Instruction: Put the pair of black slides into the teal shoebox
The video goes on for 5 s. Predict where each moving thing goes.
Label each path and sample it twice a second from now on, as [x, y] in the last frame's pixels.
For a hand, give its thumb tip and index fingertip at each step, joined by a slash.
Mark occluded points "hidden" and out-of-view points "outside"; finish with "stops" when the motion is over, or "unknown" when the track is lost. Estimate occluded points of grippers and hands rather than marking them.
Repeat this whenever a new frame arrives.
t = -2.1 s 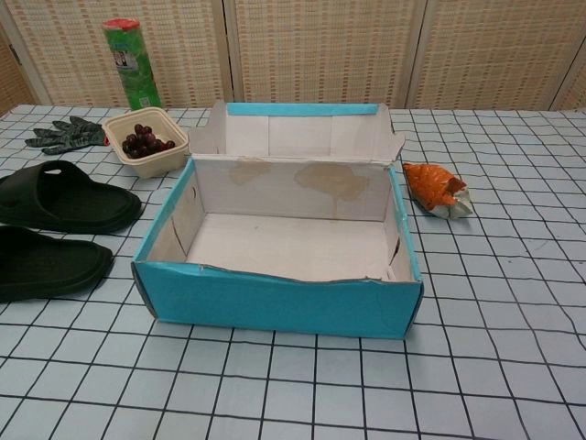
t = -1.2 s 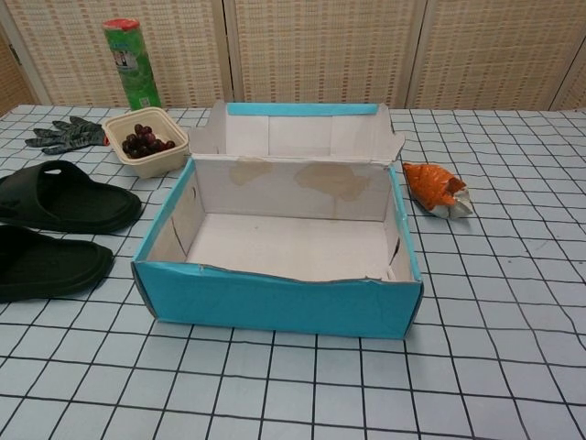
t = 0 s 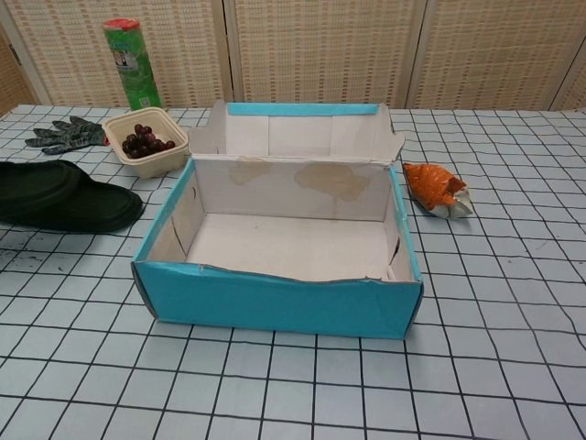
black slide sandal: [11, 191] [60, 99] [234, 134] [308, 167] [281, 188] [263, 220] [280, 234] [312, 235] stops
teal shoebox: [284, 229] [284, 229] [284, 229] [281, 228] [268, 219] [251, 212] [272, 219] [317, 225] stops
left robot hand: outside [2, 137]/[41, 73] [156, 170]/[212, 109] [234, 195]/[289, 142] [226, 206]/[268, 166] [212, 236]/[252, 199] [223, 246]/[272, 203] [229, 220]/[277, 149] [146, 137]/[181, 65] [26, 197]/[79, 136] [9, 211]/[66, 160]

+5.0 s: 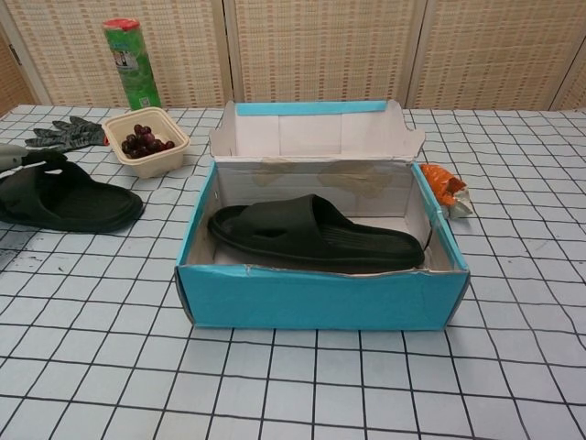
black slide sandal: [314, 236] [314, 236] [313, 235] [313, 235] [313, 235] [313, 235] [313, 235] [313, 235] [310, 235] [296, 238] [290, 237]
black slide sandal: [58, 199] [60, 198] [55, 192] [45, 168] [61, 114] [138, 81] [258, 110] [295, 142] [294, 158] [287, 197] [282, 219]
teal shoebox: [320, 225] [320, 225] [319, 225] [319, 225] [319, 225] [319, 225] [319, 225] [319, 225] [315, 225] [297, 227] [290, 225]
left robot hand: [9, 211]/[66, 160] [23, 213]/[75, 167] [23, 207]/[64, 174] [19, 180]/[52, 145] [29, 133]/[63, 89] [83, 115]/[135, 51] [188, 147]/[240, 84] [226, 172]/[284, 120] [235, 180]/[287, 135] [214, 222]/[275, 169] [213, 241]/[272, 189]

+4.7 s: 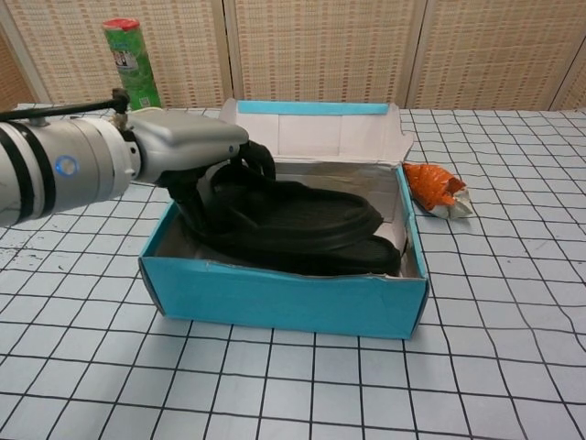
black slide sandal: [291, 238] [289, 237] [288, 236] [290, 236] [301, 237] [317, 240] [317, 240] [317, 240] [317, 240] [315, 241] [296, 247]
black slide sandal: [284, 211] [282, 225] [282, 236] [288, 240] [305, 222] [334, 190] [331, 191] [323, 199] [321, 198] [316, 199] [295, 208]
teal shoebox: [291, 226] [289, 225] [287, 224] [289, 223] [304, 224] [323, 225] [323, 225] [323, 225] [323, 225] [322, 225] [296, 230]
left robot hand: [212, 235]/[272, 181] [214, 246]/[273, 194] [217, 254]/[274, 205] [222, 257]/[278, 210] [237, 243]/[295, 181] [263, 220]/[321, 145] [260, 220]/[315, 158] [250, 227]/[308, 161] [248, 228]/[305, 161] [247, 224]/[300, 160] [237, 221]/[299, 144]
right robot hand: outside outside outside outside outside outside outside [503, 262]/[405, 122] [452, 257]/[367, 149] [399, 236]/[361, 184] [390, 220]/[379, 192]

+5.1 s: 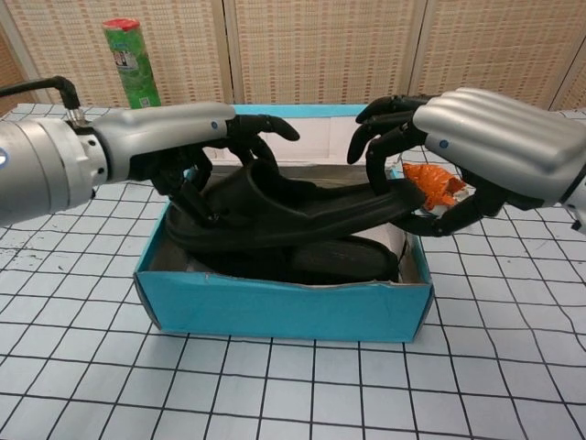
black slide sandal: [289, 248] [289, 248] [289, 248] [289, 248] [289, 249] [288, 249] [291, 249] [291, 249] [287, 248] [280, 244] [279, 242]
black slide sandal: [288, 211] [291, 223] [296, 201] [300, 199] [309, 234] [305, 249] [309, 249] [309, 249] [298, 251] [277, 248] [271, 247]
teal shoebox: [287, 232] [287, 232] [287, 232] [287, 232] [287, 232] [287, 234] [289, 234] [289, 234] [284, 233] [276, 228] [275, 227]
left robot hand: [233, 220]/[299, 137] [234, 208]/[291, 128] [228, 190]/[277, 115] [223, 185]/[269, 112] [222, 194]/[269, 122] [224, 203]/[270, 134] [219, 199]/[266, 128] [218, 197]/[265, 125] [215, 195]/[262, 122] [210, 194]/[257, 121] [204, 188]/[254, 111]
right robot hand: [392, 218]/[381, 192] [396, 215]/[381, 191] [390, 169]/[380, 132] [388, 160]/[380, 121] [403, 208]/[381, 176] [405, 251]/[389, 211] [425, 241]/[372, 157] [456, 204]/[391, 110] [433, 225]/[373, 131] [407, 242]/[356, 151] [413, 244]/[365, 153]

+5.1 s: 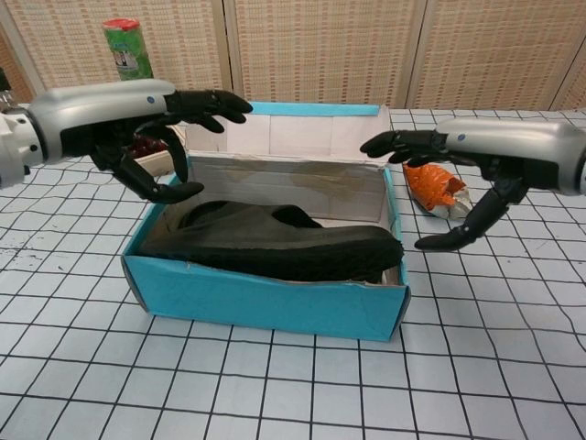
black slide sandal: [278, 242] [278, 242] [278, 242] [278, 242] [278, 242] [278, 242] [278, 242] [278, 242] [278, 242] [279, 241] [282, 220]
black slide sandal: [270, 247] [270, 247] [270, 247] [270, 247] [270, 247] [270, 247] [270, 248] [270, 248] [270, 247] [273, 248] [274, 226]
teal shoebox: [275, 226] [275, 226] [275, 226] [275, 226] [275, 226] [275, 226] [275, 226] [275, 226] [275, 226] [277, 226] [278, 207]
left robot hand: [203, 187]/[253, 109] [179, 213]/[229, 128] [187, 212]/[231, 115] [245, 252]/[287, 148] [244, 285]/[294, 178] [235, 241]/[277, 154] [244, 230]/[277, 156] [246, 226]/[275, 138] [251, 231]/[281, 134] [258, 242]/[288, 151] [245, 234]/[288, 191]
right robot hand: [415, 245]/[366, 154] [501, 157]/[451, 40] [542, 165]/[498, 30] [549, 160]/[504, 30] [548, 170]/[498, 40] [540, 177]/[488, 50] [543, 173]/[492, 46] [542, 174]/[490, 47] [540, 179]/[487, 53] [542, 179]/[489, 51] [538, 187]/[483, 60]

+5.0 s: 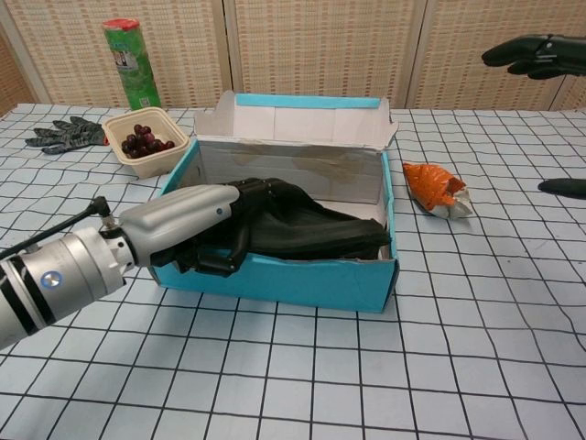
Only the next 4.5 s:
black slide sandal: [282, 220] [282, 220] [282, 220] [282, 220] [282, 219] [282, 214] [285, 205] [290, 196] stops
black slide sandal: [274, 226] [274, 225] [274, 225] [274, 225] [273, 224] [273, 222] [276, 221] [285, 216] [292, 209] [293, 208]
teal shoebox: [278, 207] [278, 207] [278, 207] [278, 207] [278, 206] [279, 201] [282, 193] [289, 186] [294, 184] [294, 184]
left robot hand: [245, 234]/[288, 191] [272, 239]/[300, 144] [198, 170]/[220, 83] [171, 148]/[191, 68] [167, 148]/[188, 70] [165, 150]/[186, 71] [160, 152]/[182, 73] [155, 151]/[177, 72] [122, 147]/[148, 65] [23, 171]/[62, 88]
right robot hand: [538, 187]/[483, 60] [532, 191]/[475, 65] [443, 201]/[378, 171] [385, 223]/[312, 200] [354, 244]/[280, 220] [351, 249]/[283, 226] [357, 260]/[294, 236] [367, 263]/[306, 237] [404, 233]/[341, 200] [520, 176]/[453, 100]

